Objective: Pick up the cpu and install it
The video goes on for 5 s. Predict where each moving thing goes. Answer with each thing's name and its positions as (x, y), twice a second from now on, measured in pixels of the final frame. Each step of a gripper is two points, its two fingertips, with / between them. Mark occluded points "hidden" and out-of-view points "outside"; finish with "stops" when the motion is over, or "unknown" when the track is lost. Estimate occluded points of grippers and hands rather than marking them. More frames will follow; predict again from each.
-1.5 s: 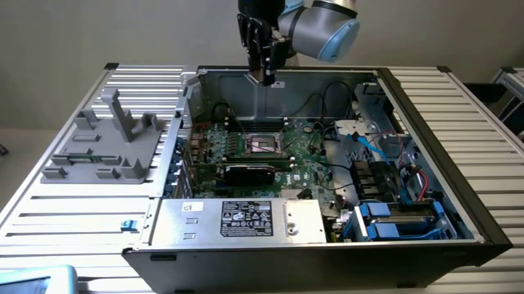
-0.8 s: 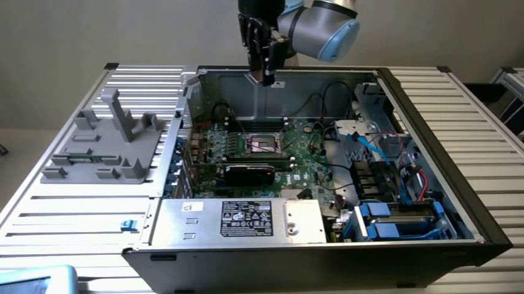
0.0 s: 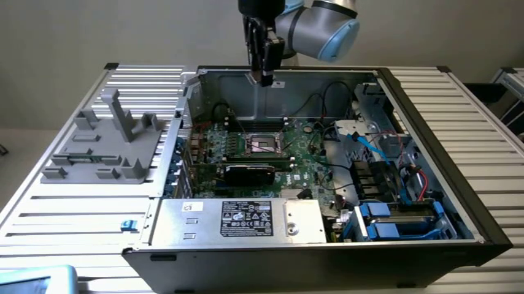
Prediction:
square silver CPU chip: (260, 78) (260, 79) (260, 80) (261, 81) (261, 82) (262, 86) (262, 90) (263, 95) (263, 100) (264, 105) (264, 109)
gripper: (266, 85)/(258, 73) (265, 85)/(259, 73) (264, 86)/(260, 73) (263, 87)/(261, 74) (262, 89)/(261, 76) (263, 93)/(262, 80) (263, 97)/(262, 84) (263, 103)/(262, 89) (264, 108)/(263, 94) (265, 113)/(264, 99) (265, 117)/(265, 103)

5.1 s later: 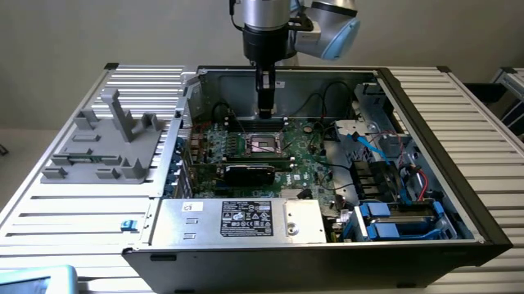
square silver CPU chip: (264, 110) (265, 114) (265, 117) (265, 120) (265, 124) (264, 127) (264, 129) (264, 131) stops
gripper: (265, 118)/(265, 104) (265, 122)/(265, 107) (265, 125)/(265, 111) (265, 128)/(265, 114) (265, 132)/(265, 117) (265, 135)/(265, 120) (265, 137)/(265, 122) stops

